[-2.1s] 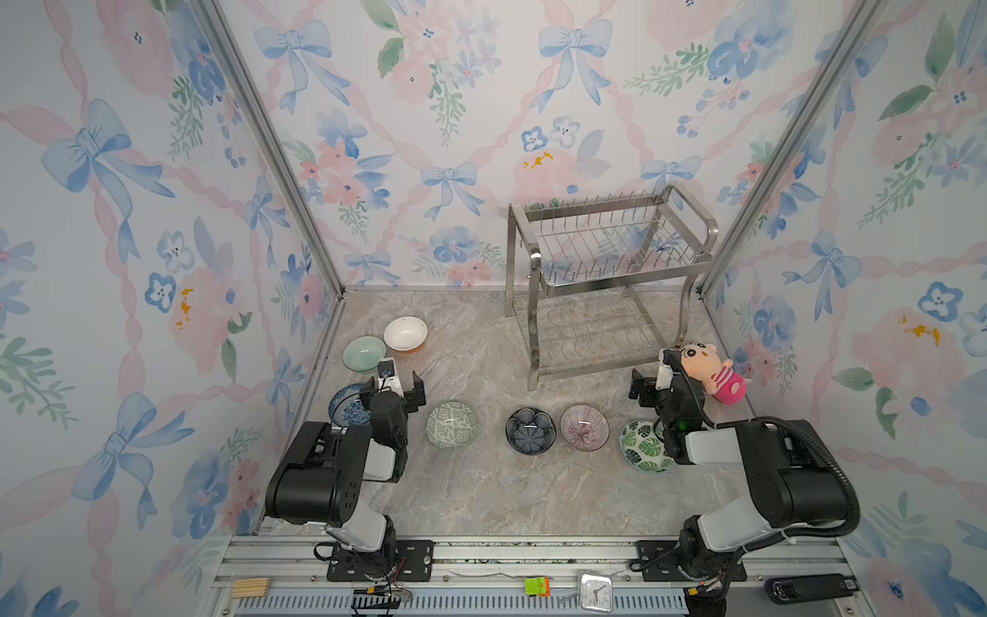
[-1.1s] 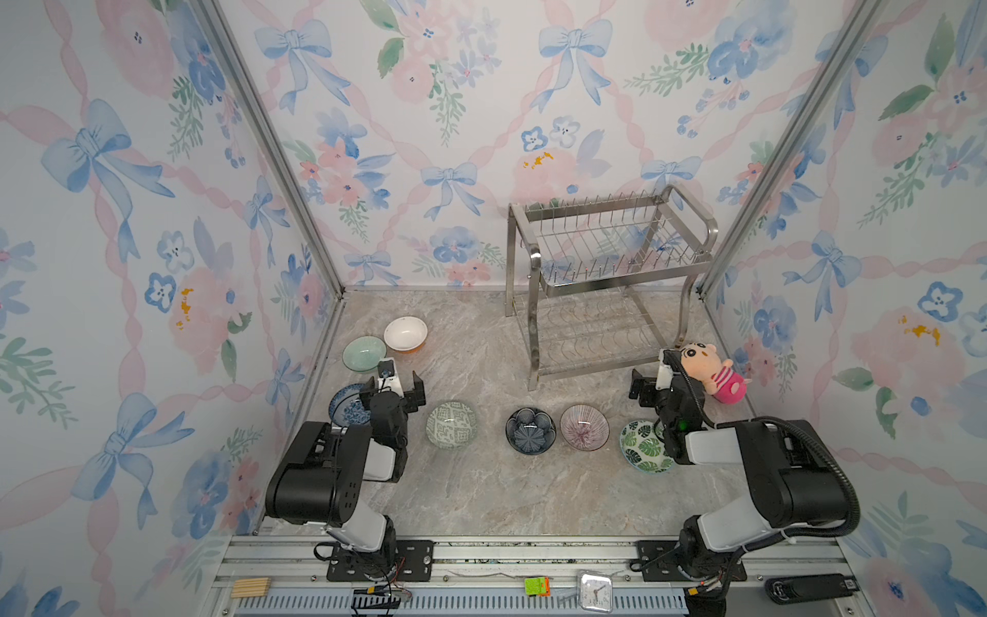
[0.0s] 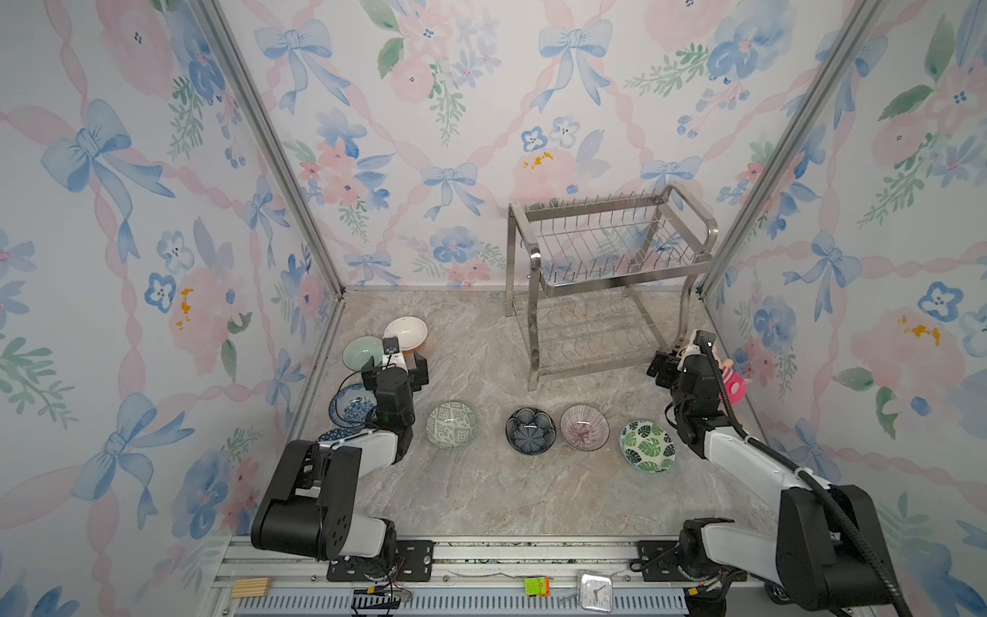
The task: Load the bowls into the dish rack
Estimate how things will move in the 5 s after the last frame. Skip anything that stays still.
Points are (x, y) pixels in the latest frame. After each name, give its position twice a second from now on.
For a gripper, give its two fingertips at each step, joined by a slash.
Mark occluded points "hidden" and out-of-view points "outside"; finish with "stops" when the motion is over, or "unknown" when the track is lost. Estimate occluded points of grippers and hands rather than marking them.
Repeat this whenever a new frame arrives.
steel two-tier dish rack: (606, 284) (606, 284) (606, 284) (606, 284) (595, 282) (581, 281) (568, 283) (549, 288) stops
robot's left gripper: (375, 356)/(415, 351) (412, 336)/(451, 330) (521, 356)/(558, 361) (522, 345)/(559, 347) (515, 338)/(548, 338) (499, 333)/(520, 331) (485, 336)/(501, 335) (461, 342)/(478, 340) stops
robot's right gripper: (659, 350)/(699, 361) (689, 347)/(726, 367) (672, 322)/(703, 339) (659, 308)/(689, 322) (655, 312)/(674, 318) (640, 314)/(657, 318) (633, 320)/(645, 322) (617, 336)/(626, 336) stops

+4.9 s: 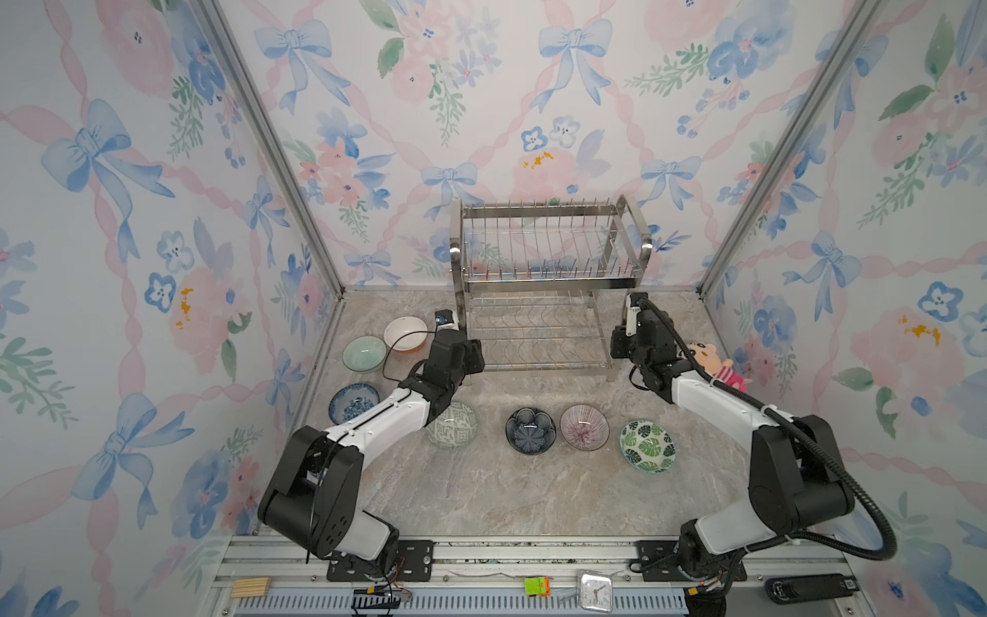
grey-green patterned bowl: (450, 424) (450, 424) (450, 424) (450, 424) (450, 424) (450, 424) (450, 424) (458, 422) (473, 415) (485, 407) (487, 407)
robot's left gripper: (461, 347)/(481, 343) (452, 350)/(486, 344) (437, 358)/(475, 350) (411, 370)/(450, 360) (413, 412)/(448, 398) (419, 433)/(440, 421) (425, 430)/(436, 423) (435, 429)/(443, 426) (453, 409)/(461, 406) (463, 401)/(471, 398) (455, 396)/(471, 390)
robot's right gripper: (617, 329)/(625, 329) (614, 331)/(633, 333) (614, 337)/(651, 341) (622, 355)/(661, 360) (569, 367)/(605, 361) (550, 375)/(586, 366) stops

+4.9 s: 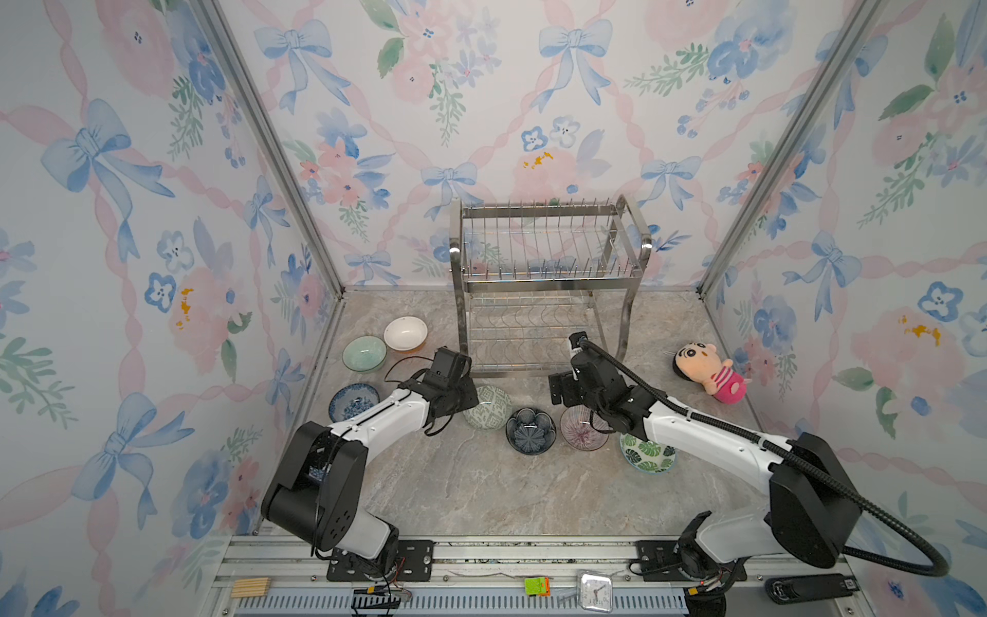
grey-green patterned bowl: (487, 407) (487, 407) (487, 407) hidden hidden hidden hidden hidden hidden hidden (539, 334)
robot's left gripper: (461, 398)/(474, 394) (426, 391)/(460, 375) (401, 415)/(430, 391) (406, 426)/(428, 399) (415, 433)/(434, 405) (417, 433)/(435, 405) (417, 433)/(435, 405) (419, 429)/(436, 402) (438, 407)/(460, 386) (452, 379)/(484, 369) (461, 360)/(497, 358)
robot's right gripper: (550, 380)/(586, 371) (517, 390)/(553, 377) (465, 412)/(499, 394) (451, 417)/(479, 402) (454, 421)/(472, 411) (460, 414)/(465, 412) (458, 407)/(460, 406) (459, 409)/(461, 408) (479, 384)/(481, 383) (519, 350)/(521, 350) (519, 339)/(521, 339)

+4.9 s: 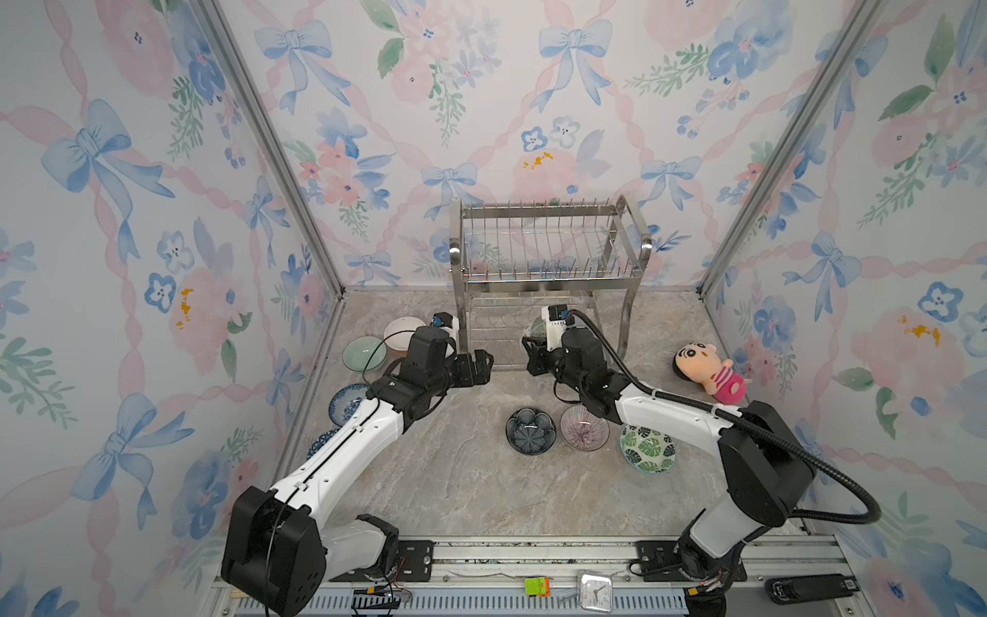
grey-green patterned bowl: (541, 335) (531, 330) (514, 321) (502, 317) (491, 313) (483, 310) stops
robot's right gripper: (523, 339)/(525, 339) (515, 335)/(517, 335) (501, 323)/(502, 323) (494, 308)/(495, 308) (488, 300)/(488, 300) stops

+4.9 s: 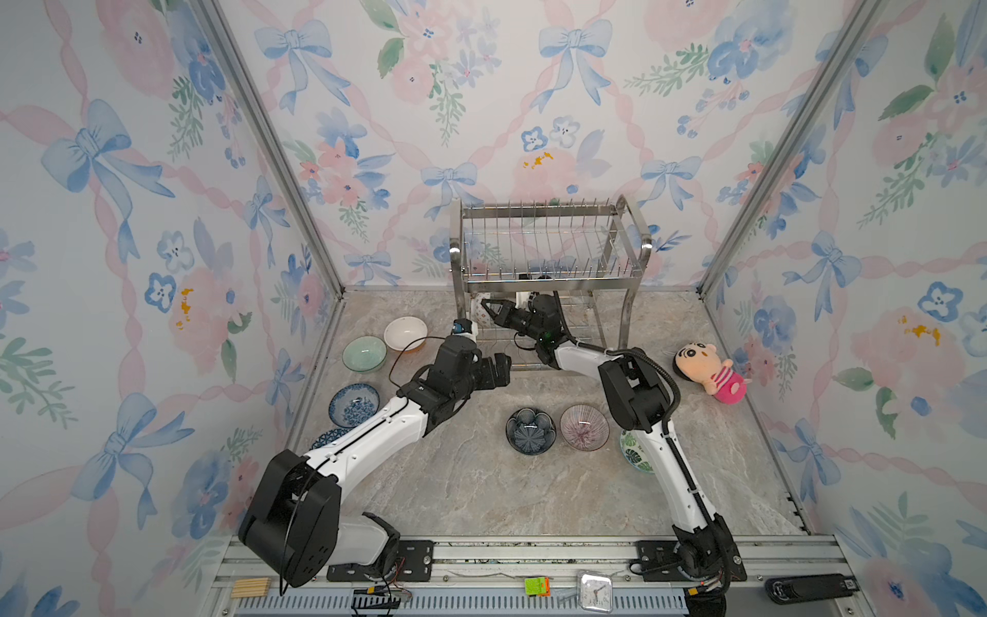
robot's left gripper: (475, 364)/(511, 360) (474, 363)/(510, 360) (473, 362)/(508, 358) (469, 359)/(505, 355) (466, 355)/(502, 351) (466, 360)/(502, 355) (467, 387)/(500, 385) (470, 407)/(502, 405) (471, 419)/(502, 415) (471, 429)/(501, 423) (472, 427)/(501, 421)
robot's right gripper: (483, 301)/(484, 301) (483, 302)/(486, 303) (485, 301)/(487, 302) (493, 308)/(497, 309) (507, 317)/(512, 318) (517, 332)/(527, 331) (522, 356)/(537, 352) (516, 381)/(542, 371) (526, 408)/(558, 389) (525, 419)/(550, 400) (526, 421)/(542, 408)

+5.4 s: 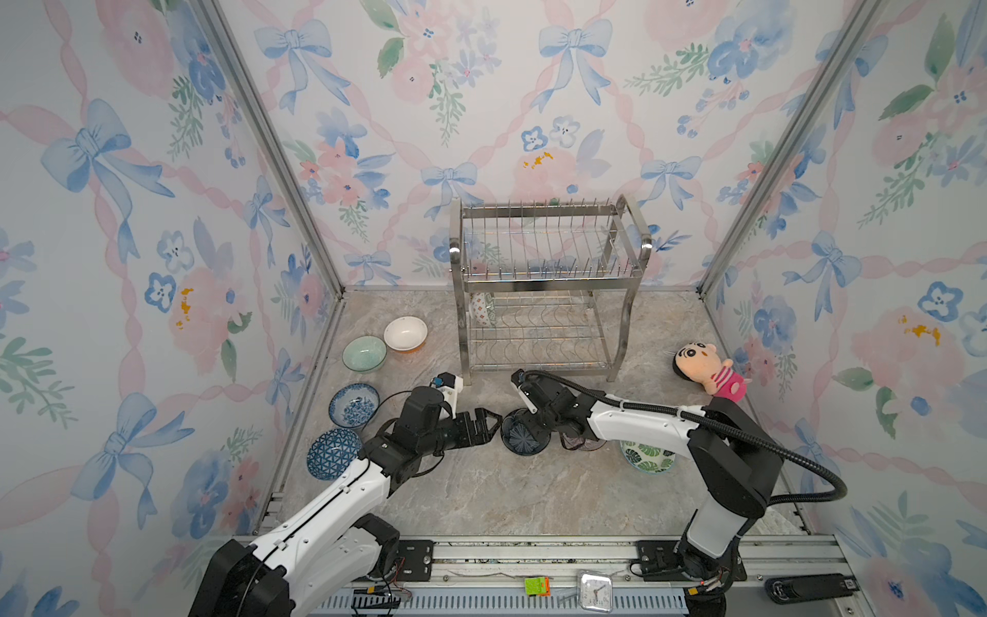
dark navy floral bowl: (526, 432) (515, 421) (526, 408) (532, 406) (532, 406) (532, 406) hidden hidden hidden hidden (549, 383)
robot's left gripper: (472, 426)/(502, 420) (472, 426)/(501, 420) (473, 425)/(502, 418) (474, 423)/(503, 416) (469, 419)/(496, 411) (454, 430)/(477, 417) (454, 433)/(474, 418) (454, 433)/(474, 419) (454, 434)/(474, 419) (455, 422)/(479, 408) (470, 404)/(500, 395)
robot's right gripper: (526, 420)/(535, 412) (528, 411)/(531, 409) (542, 403)/(548, 400) (546, 405)/(560, 399) (541, 397)/(560, 388) (510, 412)/(530, 400) (504, 429)/(520, 418) (509, 425)/(516, 420) (508, 419)/(512, 417) (513, 412)/(516, 411) (527, 381)/(530, 380)

